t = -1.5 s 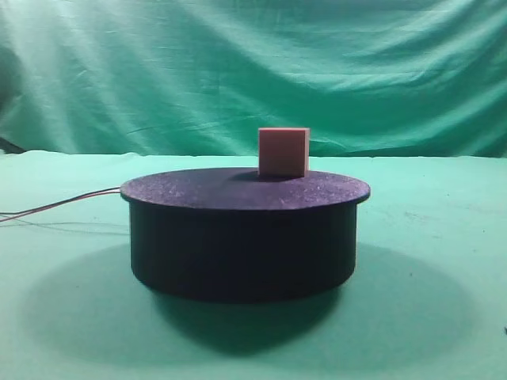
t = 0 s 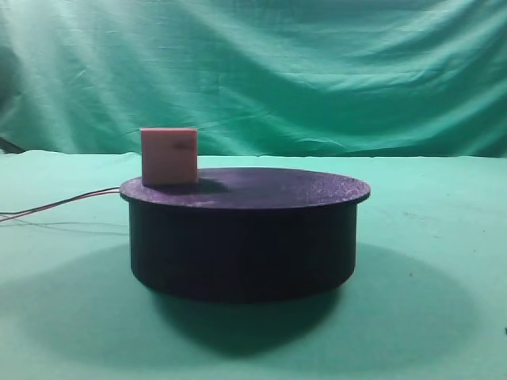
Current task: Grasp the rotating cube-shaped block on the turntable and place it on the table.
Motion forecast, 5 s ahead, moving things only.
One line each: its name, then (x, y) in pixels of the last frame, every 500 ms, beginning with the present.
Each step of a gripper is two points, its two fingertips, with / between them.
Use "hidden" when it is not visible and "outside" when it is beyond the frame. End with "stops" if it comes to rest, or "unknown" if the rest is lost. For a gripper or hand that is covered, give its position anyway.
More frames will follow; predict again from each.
pink cube block: (169, 156) (175, 162) (217, 167) (283, 167) (331, 152) (378, 102) (500, 167) (479, 239) stops
black robot gripper: outside outside (467, 40)/(505, 71) (273, 83)/(349, 113) (261, 158)/(349, 161) (337, 120)/(393, 109) (458, 180)/(505, 170) (424, 202)/(505, 193) outside outside outside

